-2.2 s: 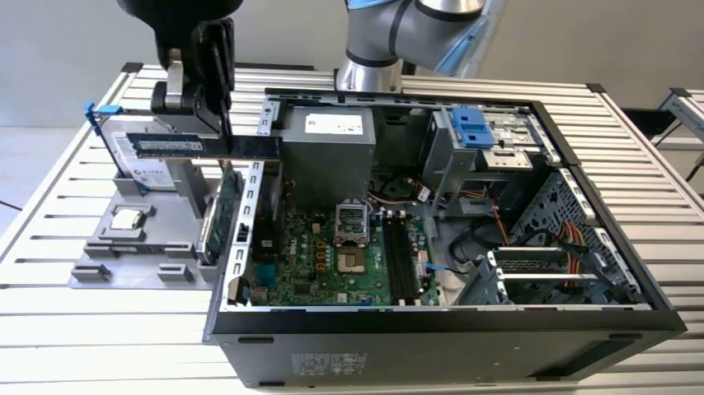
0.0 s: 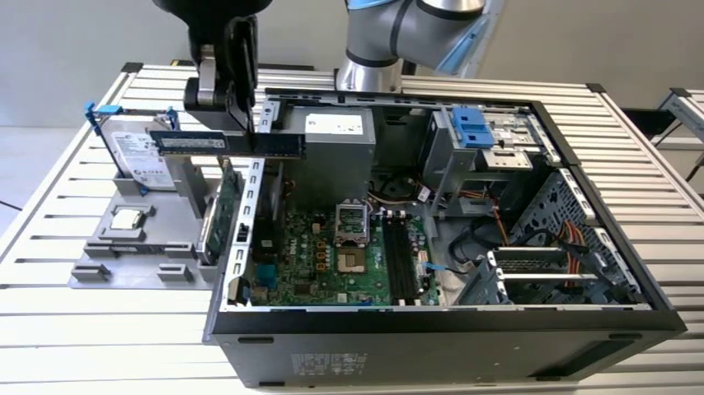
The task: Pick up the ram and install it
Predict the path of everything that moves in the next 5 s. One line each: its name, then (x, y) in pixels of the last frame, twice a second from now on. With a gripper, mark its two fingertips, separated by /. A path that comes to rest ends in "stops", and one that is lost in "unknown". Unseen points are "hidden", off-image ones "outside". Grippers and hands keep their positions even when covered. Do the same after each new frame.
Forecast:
RAM stick: (229, 145) (232, 144) (236, 144) (240, 144) (244, 143) (247, 142) (251, 141) (254, 140) (258, 140) (261, 140) (265, 139)
gripper: (244, 146)/(244, 146) (248, 146)/(248, 146) (252, 145)/(252, 145) (255, 145)/(255, 145) (259, 144)/(259, 144) (262, 144)/(262, 144) (265, 143)/(265, 143) (269, 143)/(269, 143) (272, 142)/(272, 142) (275, 141)/(275, 141) (279, 141)/(279, 141)

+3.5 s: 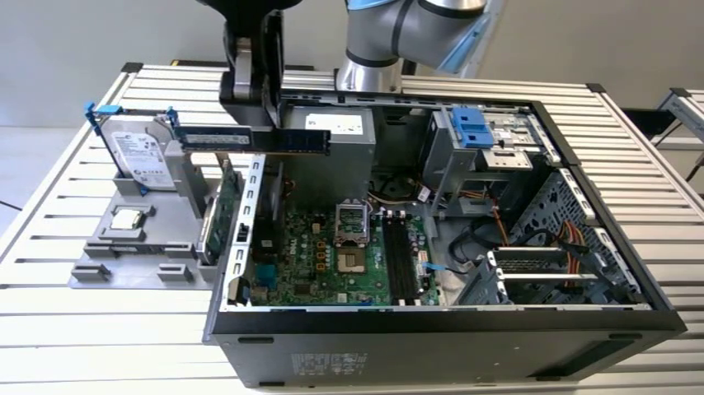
RAM stick: (254, 140) (258, 140) (261, 140) (265, 139) (269, 138) (272, 138) (276, 137) (280, 137) (283, 136) stops
gripper: (269, 143)/(269, 143) (272, 142)/(272, 142) (275, 141)/(275, 141) (279, 141)/(279, 141) (284, 140)/(284, 140) (287, 140)/(287, 140) (291, 139)/(291, 139) (294, 139)/(294, 139) (297, 138)/(297, 138) (300, 138)/(300, 138) (303, 137)/(303, 137)

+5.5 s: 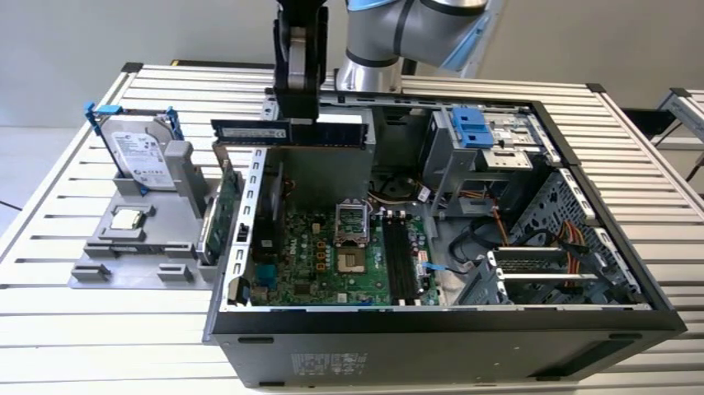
RAM stick: (290, 134) (293, 133) (295, 132) (297, 132) (299, 131) (302, 131) (304, 131) (306, 131) (309, 131) (311, 131) (314, 131)
gripper: (305, 137)/(305, 137) (307, 136)/(307, 136) (309, 135)/(309, 135) (312, 135)/(312, 135) (314, 134)/(314, 134) (317, 134)/(317, 134) (319, 133)/(319, 133) (321, 133)/(321, 133) (323, 133)/(323, 133) stops

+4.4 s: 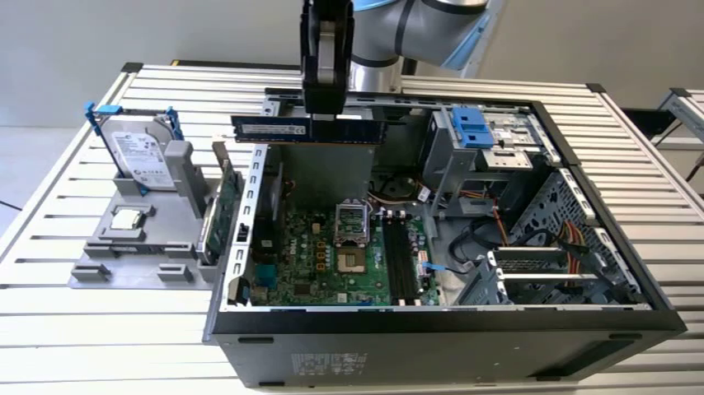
RAM stick: (310, 131) (314, 131) (317, 131) (320, 131) (324, 132) (328, 132) (332, 132) (336, 132) (339, 132) (343, 132) (346, 132)
gripper: (324, 133)/(324, 133) (327, 133)/(327, 133) (330, 133)/(330, 133) (335, 134)/(335, 134) (339, 134)/(339, 134) (342, 134)/(342, 134) (346, 134)/(346, 134) (349, 134)/(349, 134) (353, 134)/(353, 134) (357, 134)/(357, 134) (360, 134)/(360, 134)

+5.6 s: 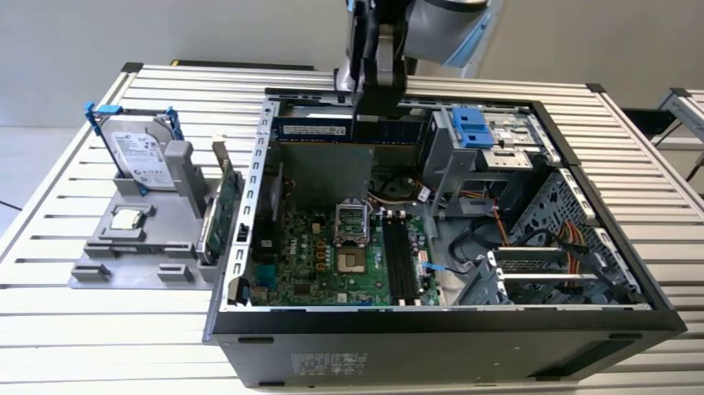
RAM stick: (351, 132) (353, 132) (355, 132) (356, 132) (359, 132) (363, 132) (368, 132) (373, 133) (379, 133) (385, 133) (392, 133)
gripper: (364, 134)/(364, 134) (365, 134)/(365, 134) (367, 134)/(367, 134) (369, 134)/(369, 134) (371, 134)/(371, 134) (374, 134)/(374, 134) (379, 134)/(379, 134) (385, 135)/(385, 135) (391, 135)/(391, 135) (397, 135)/(397, 135) (404, 135)/(404, 135)

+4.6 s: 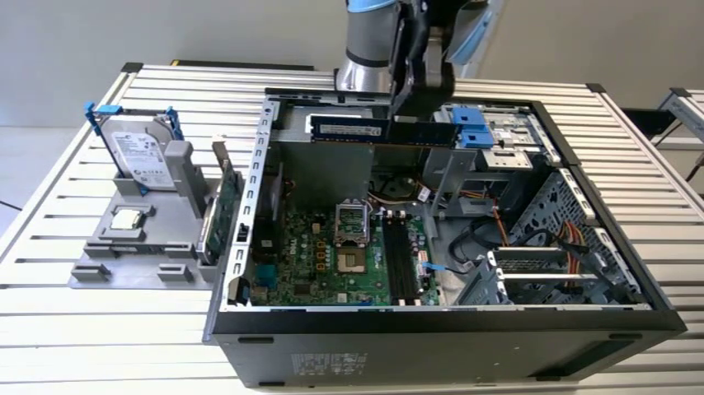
RAM stick: (386, 133) (394, 133) (402, 133) (411, 133) (420, 134) (429, 134) (438, 134) (445, 135) (452, 135) stops
gripper: (398, 135)/(398, 135) (405, 135)/(405, 135) (414, 136)/(414, 136) (422, 136)/(422, 136) (431, 137)/(431, 137) (440, 137)/(440, 137) (449, 137)/(449, 137) (456, 138)/(456, 138) (462, 138)/(462, 138) stops

